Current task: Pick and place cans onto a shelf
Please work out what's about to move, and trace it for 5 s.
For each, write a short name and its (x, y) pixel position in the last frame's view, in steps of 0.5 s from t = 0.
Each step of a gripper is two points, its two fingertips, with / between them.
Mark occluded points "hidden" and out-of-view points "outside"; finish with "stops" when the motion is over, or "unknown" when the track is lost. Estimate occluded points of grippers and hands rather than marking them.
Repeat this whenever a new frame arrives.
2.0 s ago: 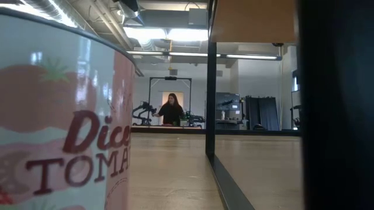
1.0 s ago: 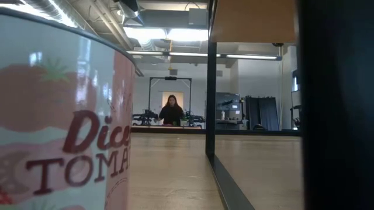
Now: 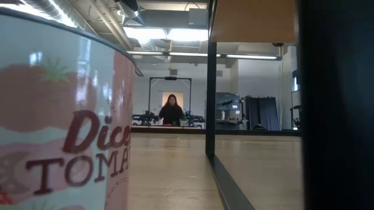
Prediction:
robot's left gripper: (137, 9)/(137, 8) (137, 9)/(137, 8) (137, 9)/(137, 8) (131, 10)/(131, 9) outside outside outside outside outside outside outside

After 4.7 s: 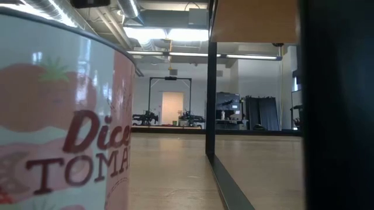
diced tomatoes can: (53, 124) (53, 124) (53, 124) (53, 124) (50, 123) (37, 118) (26, 114) hidden hidden hidden hidden
robot's left gripper: outside (95, 8)/outside (86, 25)/(77, 3) (73, 50)/(63, 36) (72, 80)/(62, 68) (48, 102)/(31, 92) (30, 113)/(29, 112) outside outside outside outside

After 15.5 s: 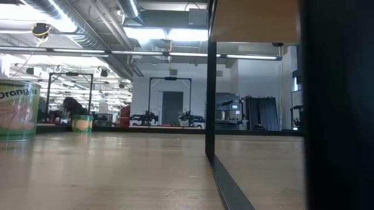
robot's left gripper: outside outside outside (110, 25)/(110, 25) (86, 51)/(89, 52) (95, 79)/(98, 79) (94, 95)/(97, 95) (90, 109)/(93, 110) (91, 109)/(94, 109) (90, 109)/(94, 109) (88, 111)/(91, 112)

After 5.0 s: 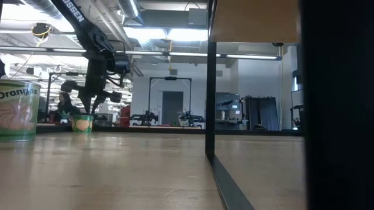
green peaches can: (82, 123) (82, 123) (82, 123) (78, 121) (90, 107) (132, 77) (144, 76) (128, 96) (115, 114) (121, 115) (125, 116)
robot's left gripper: (88, 111)/(91, 112) (88, 112)/(91, 113) (85, 117)/(88, 117) (88, 120)/(88, 120) (101, 108)/(101, 108) (143, 71)/(143, 71) (147, 51)/(147, 51) (107, 89)/(107, 89) (106, 99)/(105, 98) (113, 102)/(112, 102) (115, 102)/(113, 101)

